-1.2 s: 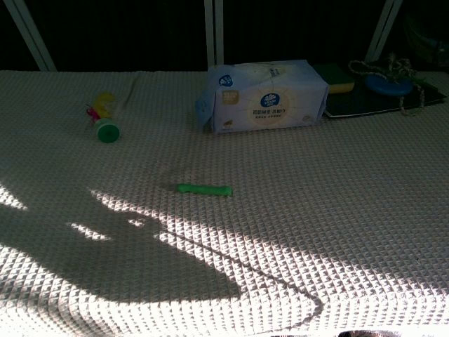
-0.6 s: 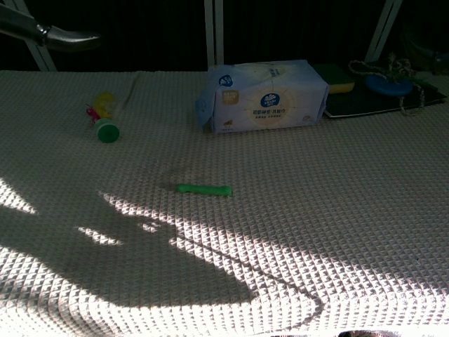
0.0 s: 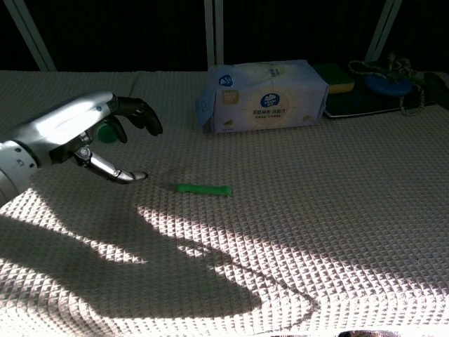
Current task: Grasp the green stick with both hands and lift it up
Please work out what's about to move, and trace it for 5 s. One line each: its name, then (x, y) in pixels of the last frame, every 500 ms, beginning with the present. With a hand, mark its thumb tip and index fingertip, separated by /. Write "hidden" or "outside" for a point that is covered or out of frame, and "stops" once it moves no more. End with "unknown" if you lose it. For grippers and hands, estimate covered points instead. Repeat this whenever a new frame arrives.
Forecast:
left robot hand: (147, 176)/(160, 133) (173, 200)/(185, 166) (186, 199)/(187, 178) (186, 197)/(186, 180) (186, 196)/(186, 182) (186, 194)/(186, 184) (186, 194)/(186, 185) stops
right robot hand: (427, 74)/(438, 21) (416, 73)/(424, 18) (412, 74)/(420, 18) (410, 79)/(418, 21) (412, 86)/(416, 26) (406, 95)/(407, 34) (390, 112)/(384, 53) (351, 143)/(338, 94) (288, 171)/(274, 147) (247, 181)/(235, 159) (233, 190)/(221, 170)

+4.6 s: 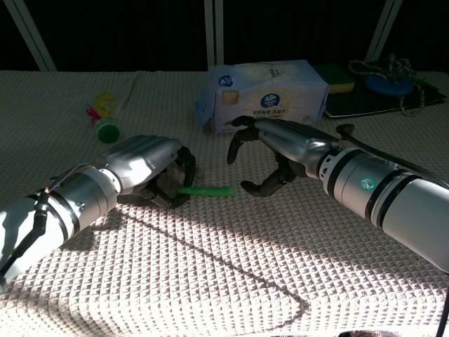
green clay stick: (206, 192) (206, 192) (206, 192) (206, 192) (206, 192) (206, 191) (205, 191) (204, 191) (205, 184) (205, 152) (207, 131)
left robot hand: (189, 196)/(187, 186) (189, 196)/(188, 187) (189, 196)/(188, 187) (189, 196)/(188, 187) (189, 196)/(188, 187) (189, 196)/(187, 187) (188, 195)/(187, 187) (188, 195)/(187, 187) (187, 194)/(186, 184) (188, 163)/(188, 152) (184, 139)/(182, 128)
right robot hand: (242, 184)/(229, 163) (230, 191)/(219, 172) (226, 195)/(218, 179) (227, 196)/(220, 183) (226, 197)/(219, 185) (225, 197)/(220, 186) (225, 197)/(222, 186) (224, 195)/(223, 186) (223, 185)/(223, 176) (224, 150)/(224, 141) (231, 131)/(230, 122)

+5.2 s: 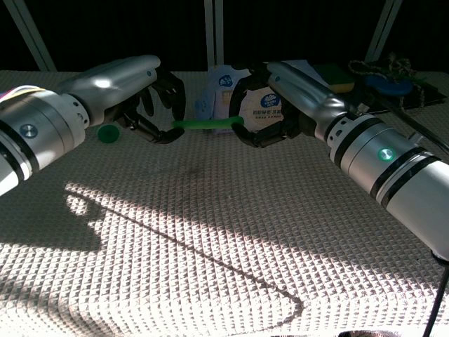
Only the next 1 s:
green clay stick: (208, 124) (209, 114) (258, 114)
left robot hand: (182, 130)/(179, 120) (165, 122)/(157, 114) (135, 121)/(128, 112)
right robot hand: (234, 125)/(233, 117) (257, 111)/(257, 103) (281, 101)/(281, 93)

